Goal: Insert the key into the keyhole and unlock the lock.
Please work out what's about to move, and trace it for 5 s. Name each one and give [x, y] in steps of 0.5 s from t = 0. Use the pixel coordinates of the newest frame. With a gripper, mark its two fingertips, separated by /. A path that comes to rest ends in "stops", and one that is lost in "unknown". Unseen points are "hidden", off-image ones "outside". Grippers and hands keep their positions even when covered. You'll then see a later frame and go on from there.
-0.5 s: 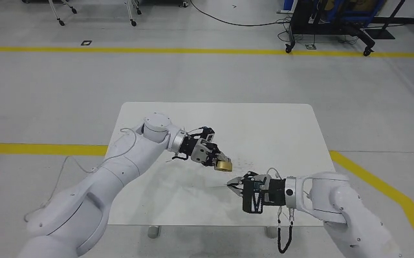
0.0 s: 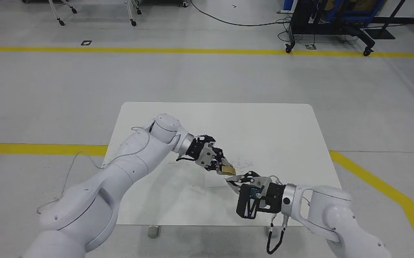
brass padlock: [227, 169] [227, 168] [227, 166] [228, 165] [228, 165] [228, 163] [227, 147] [225, 133] stops
small silver key: [226, 179] [227, 176] [229, 174] [230, 172] [230, 170] [231, 167] [230, 152] [229, 139] [228, 140] [227, 143] [227, 144]
robot's left gripper: [233, 168]/[233, 168] [233, 168]/[233, 168] [233, 168]/[233, 167] [233, 166]/[233, 165] [233, 166]/[233, 165] [233, 163]/[233, 163] [232, 150]/[232, 150] [226, 123]/[226, 123] [227, 124]/[227, 124] [228, 128]/[228, 128] [229, 131]/[229, 131]
robot's right gripper: [226, 182]/[226, 181] [228, 179]/[228, 179] [228, 173]/[228, 173] [232, 172]/[232, 171] [232, 168]/[232, 167] [229, 172]/[232, 161] [224, 192]/[241, 149] [222, 180]/[244, 141] [225, 159]/[235, 145] [223, 155]/[232, 144] [224, 152]/[231, 145]

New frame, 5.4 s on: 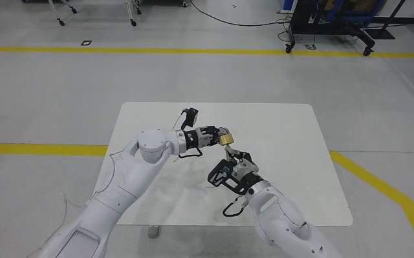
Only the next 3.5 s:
brass padlock: [225, 137] [226, 138] [227, 139] hidden hidden hidden [227, 180] [227, 180]
small silver key: [228, 146] [231, 145] [234, 145] [233, 153] [232, 161] [231, 169] [230, 174] [230, 174]
robot's left gripper: [229, 132]/[229, 131] [230, 132]/[230, 131] [228, 129]/[229, 129] [227, 130]/[227, 130] [230, 161]/[230, 161] [220, 162]/[237, 154] [205, 145]/[225, 123] [194, 115]/[198, 97]
robot's right gripper: [227, 148]/[227, 148] [227, 146]/[227, 146] [237, 144]/[237, 143] [237, 149]/[250, 135] [258, 169]/[287, 132] [258, 169]/[287, 132] [258, 168]/[288, 132] [289, 145]/[330, 117]

